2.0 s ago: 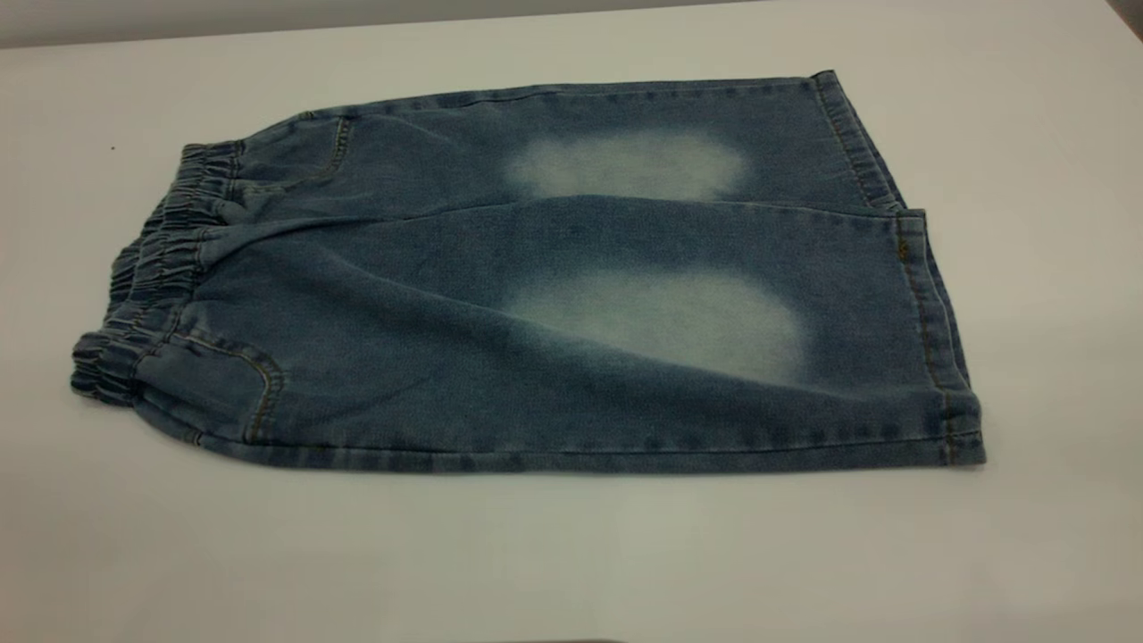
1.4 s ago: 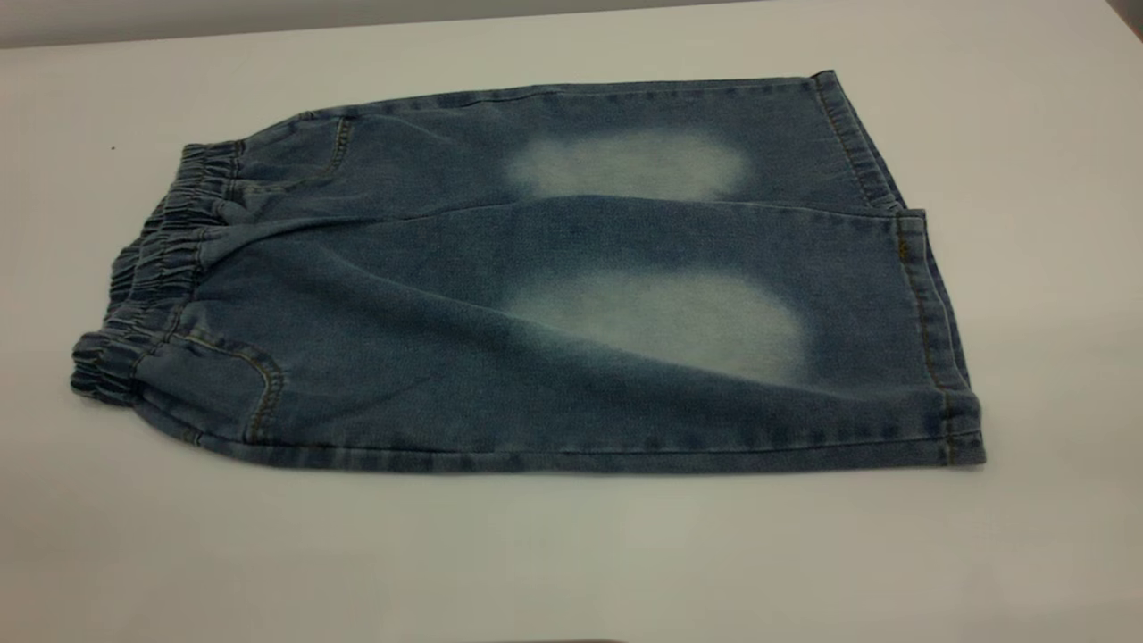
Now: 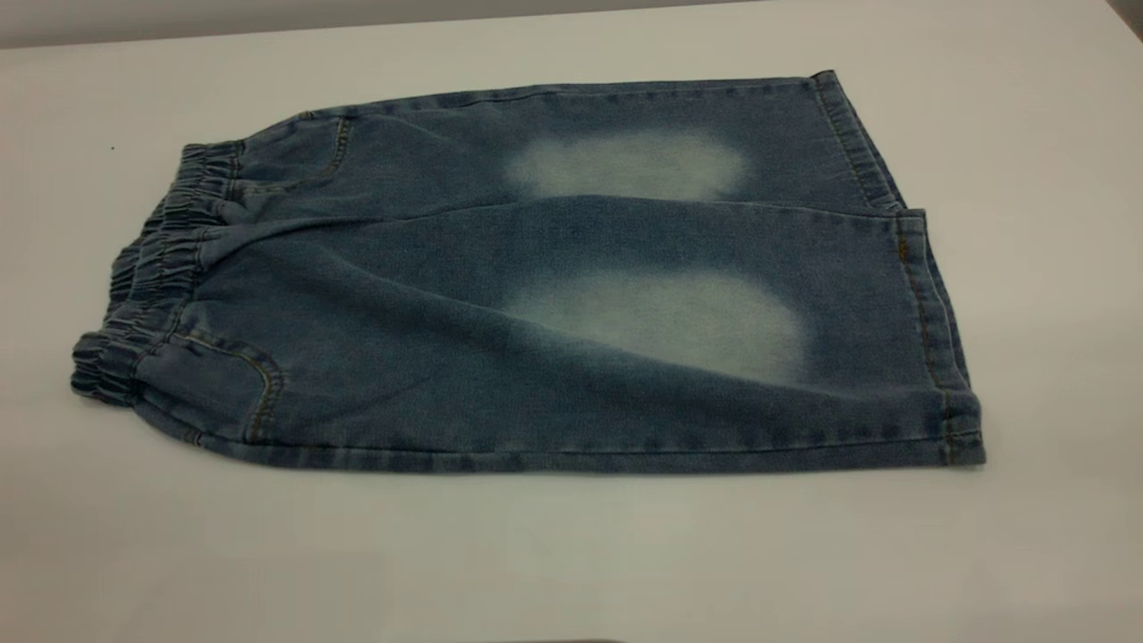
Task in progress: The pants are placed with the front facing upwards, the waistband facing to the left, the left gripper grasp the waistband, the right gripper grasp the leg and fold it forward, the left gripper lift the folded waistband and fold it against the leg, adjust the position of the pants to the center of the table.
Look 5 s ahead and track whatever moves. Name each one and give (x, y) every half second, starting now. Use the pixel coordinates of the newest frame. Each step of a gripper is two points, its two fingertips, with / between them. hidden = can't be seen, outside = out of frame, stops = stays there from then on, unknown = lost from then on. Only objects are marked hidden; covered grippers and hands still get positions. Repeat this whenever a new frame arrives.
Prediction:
robot's left gripper: outside outside outside outside/(46, 313) (0, 417)/(84, 392) (16, 390)/(97, 366) (27, 388)/(105, 364) (56, 405)/(113, 385) (80, 360)/(87, 358) (51, 283)/(59, 281) (51, 280)/(59, 278)
robot's right gripper: outside outside outside outside outside outside outside outside outside outside (981, 267)/(1039, 253)

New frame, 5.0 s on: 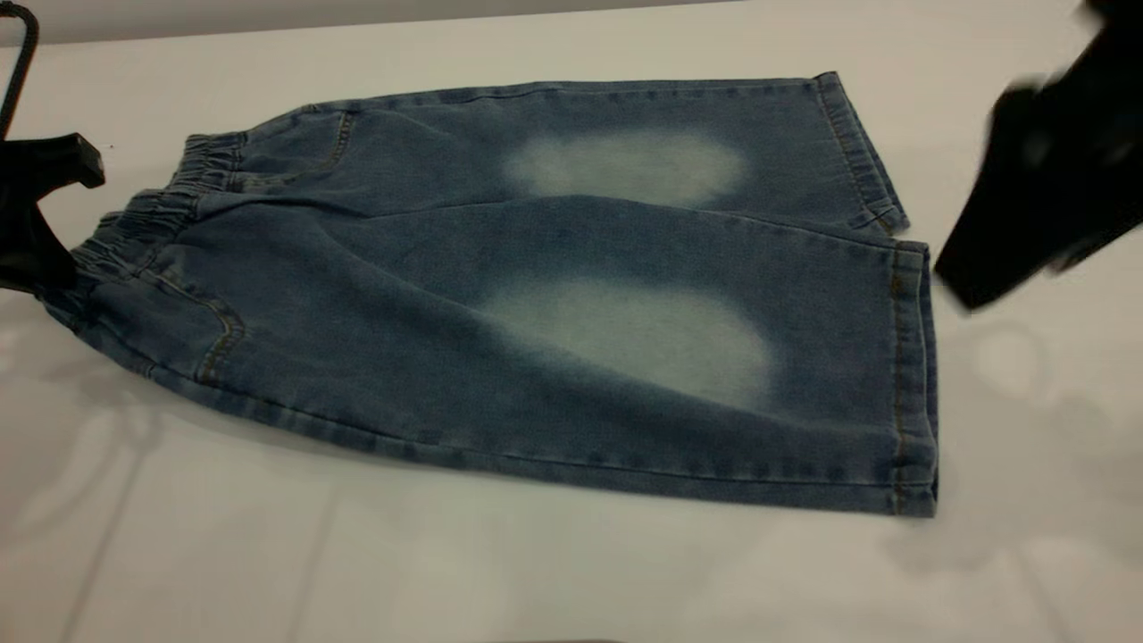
blue denim pants: (541, 286) (541, 286) (541, 286) (541, 286) (541, 286) (498, 241) (517, 206) (512, 224) stops
robot's left gripper: (51, 279)/(59, 277) (51, 276)/(59, 274) (51, 276)/(59, 274) (51, 276)/(59, 273) (51, 275)/(59, 273) (54, 246)/(61, 243) (51, 162)/(57, 157) (58, 98)/(63, 93) (73, 94)/(78, 89) (79, 71)/(84, 66) (83, 66)/(88, 61)
robot's right gripper: (968, 285)/(1025, 267) (900, 436)/(948, 400) (906, 510)/(955, 476) (896, 528)/(947, 497) (906, 515)/(911, 513) (842, 265)/(845, 264) (842, 116)/(846, 116) (908, 97)/(912, 96) (845, 204)/(899, 200) (791, 310)/(857, 281) (763, 300)/(824, 270)

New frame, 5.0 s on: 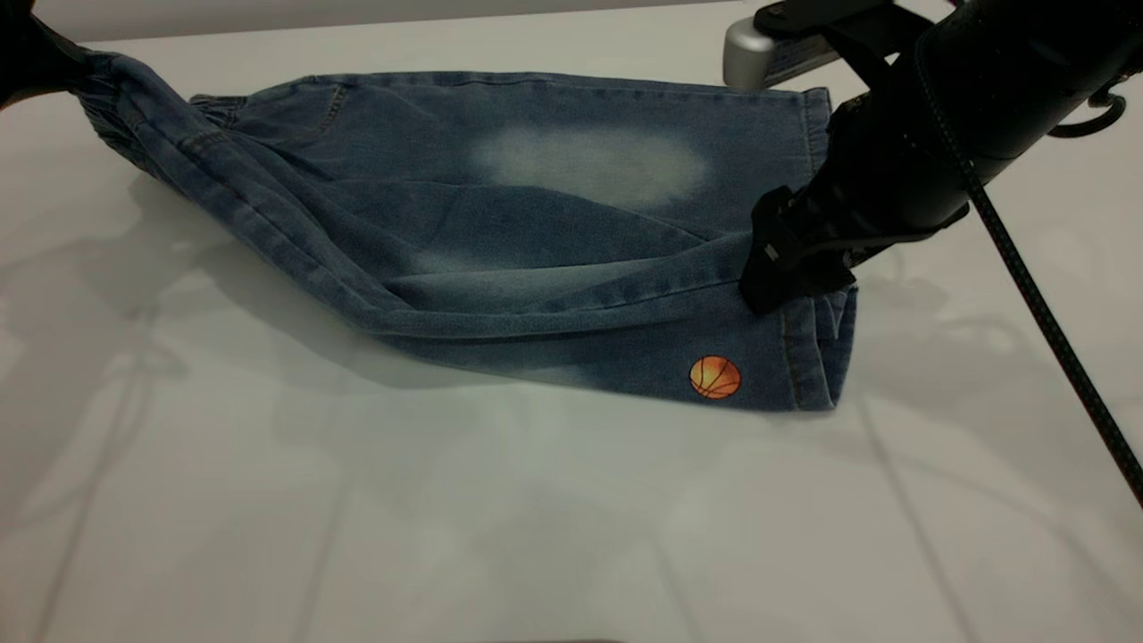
blue denim pants: (513, 223) (512, 223) (511, 225) (511, 224) (509, 218) (507, 179) (497, 138) (494, 124) (490, 126) (476, 140) (479, 141)
robot's left gripper: (83, 66)/(88, 61) (83, 64)/(89, 59) (84, 64)/(89, 59) (84, 64)/(89, 59) (85, 61)/(89, 56) (85, 10)/(89, 4) (66, 23)/(68, 16) (100, 23)/(101, 16) (153, 7)/(154, 1) (164, 11)/outside (245, 68)/(285, 28)
robot's right gripper: (760, 304)/(821, 273) (714, 303)/(764, 275) (718, 355)/(769, 330) (680, 302)/(728, 282) (706, 284)/(708, 283) (752, 76)/(754, 77) outside outside outside outside outside

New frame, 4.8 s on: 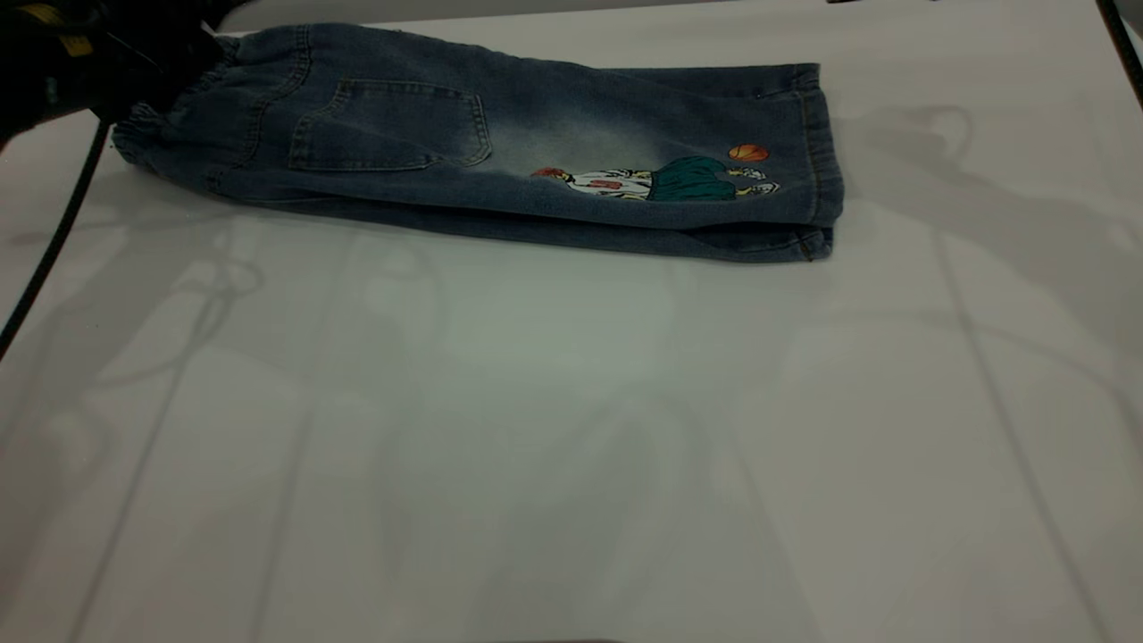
robot's left gripper: (238, 33)/outside (209, 45)/(261, 16) (190, 4)/outside (195, 3)/outside (204, 4)/outside outside (95, 98)/(160, 96) (115, 33)/(178, 29) (105, 26)/(168, 22) (47, 56)/(108, 50) (121, 96)/(175, 87)
robot's right gripper: outside (752, 12)/(805, 21) outside outside outside outside outside outside outside outside outside/(809, 2)

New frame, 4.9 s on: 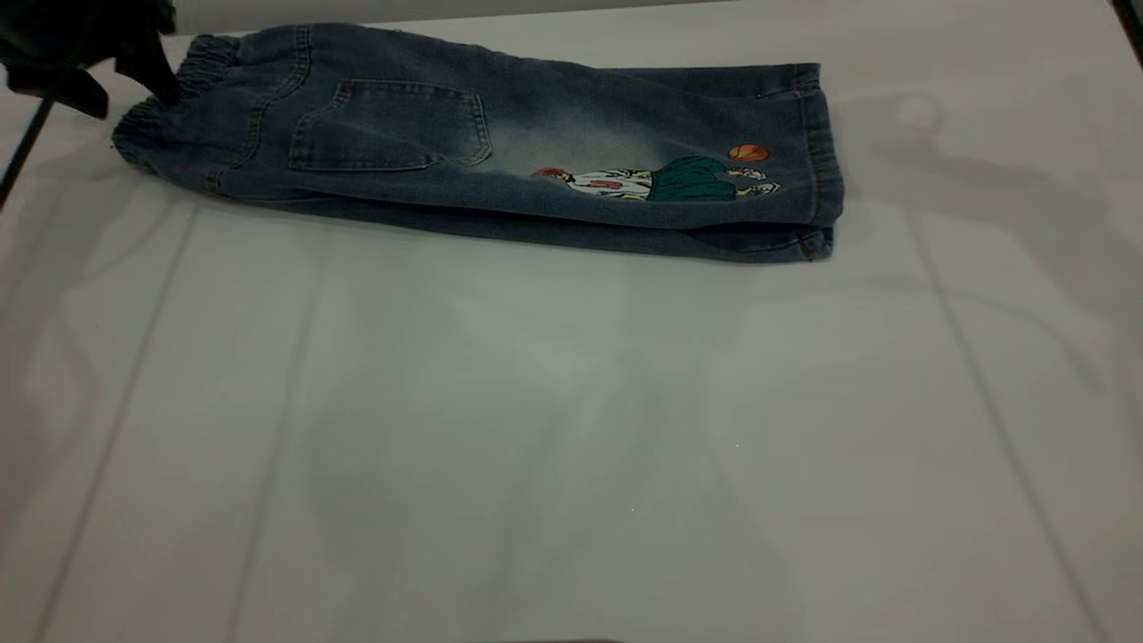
blue denim pants: (479, 141) (493, 141) (505, 137) (515, 131) (528, 129) (539, 131) (571, 137) (626, 144) (654, 151) stops
robot's left gripper: (111, 90)/(167, 83) (177, 114)/(225, 102) (206, 93)/(213, 91) outside outside outside outside (690, 5)/(698, 7) (750, 11)/(796, 32) (691, 17)/(746, 43) (637, 153)/(671, 195)
robot's right gripper: outside (728, 2)/(779, 13) (613, 46)/(665, 34) (553, 137)/(603, 126) (438, 213)/(490, 199) (486, 96)/(534, 92) outside outside outside outside outside

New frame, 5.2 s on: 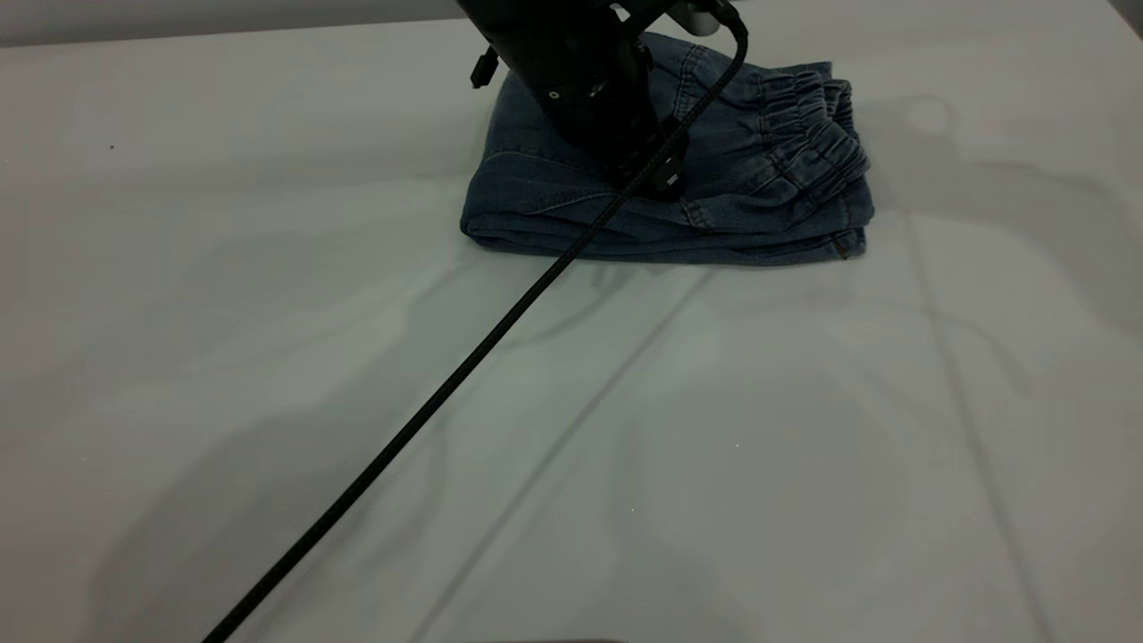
blue denim pants: (659, 155) (645, 171) (632, 182) stops
robot's left gripper: (635, 163)/(672, 202) (614, 190)/(671, 204) (574, 170)/(631, 190) outside outside outside outside outside outside outside outside

